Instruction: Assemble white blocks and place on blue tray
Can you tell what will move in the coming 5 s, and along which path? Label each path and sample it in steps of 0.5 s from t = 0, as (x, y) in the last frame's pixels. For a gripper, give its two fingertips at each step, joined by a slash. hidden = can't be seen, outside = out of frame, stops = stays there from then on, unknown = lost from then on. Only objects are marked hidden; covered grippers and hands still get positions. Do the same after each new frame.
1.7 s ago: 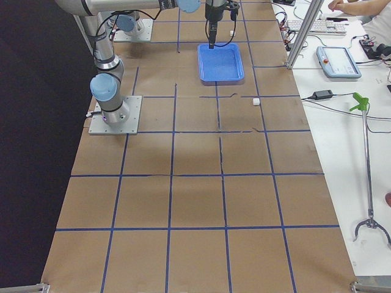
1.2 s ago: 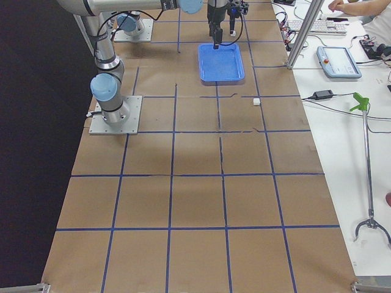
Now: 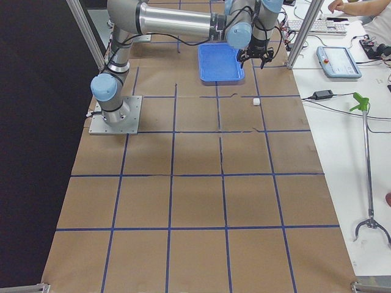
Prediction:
white block: hidden (232, 32) (223, 48) (218, 57) (217, 61) (217, 61) (216, 61) (216, 62) hidden hidden hidden
robot's left gripper: (232, 31)/(232, 35) (232, 31)/(231, 34) (224, 48)/(220, 50) (219, 57)/(214, 58) (219, 61)/(214, 61) (220, 59)/(212, 60) (217, 32)/(203, 34) outside/(188, 3) outside outside outside
robot's right gripper: (241, 67)/(260, 68) (248, 82)/(265, 82) (249, 91)/(265, 89) (246, 100)/(262, 98) (246, 102)/(261, 101) (247, 103)/(261, 102) (250, 104)/(259, 103) (253, 103)/(259, 102) (256, 98)/(262, 97) (244, 81)/(250, 80) (228, 68)/(233, 68)

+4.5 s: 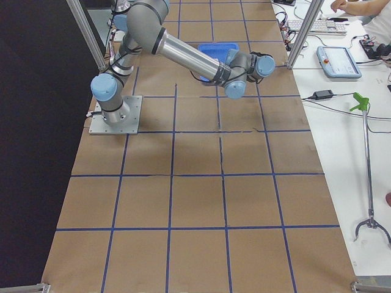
robot's right gripper: (242, 80)/(248, 79) (227, 67)/(233, 67) (219, 66)/(224, 66) (217, 67)/(222, 67) (216, 67)/(222, 67) (214, 68)/(219, 67) stops

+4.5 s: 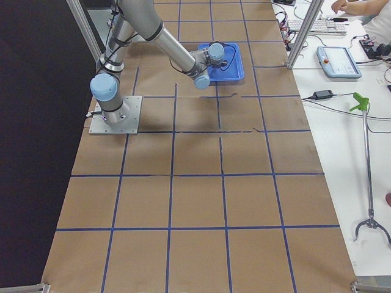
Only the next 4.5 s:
robot's right gripper: (212, 67)/(217, 67) (212, 67)/(217, 67) (212, 66)/(217, 66) (211, 66)/(219, 66) (213, 62)/(227, 63) (221, 54)/(235, 57) (224, 53)/(237, 61) (217, 49)/(224, 60) (211, 44)/(214, 56) (210, 42)/(211, 54)

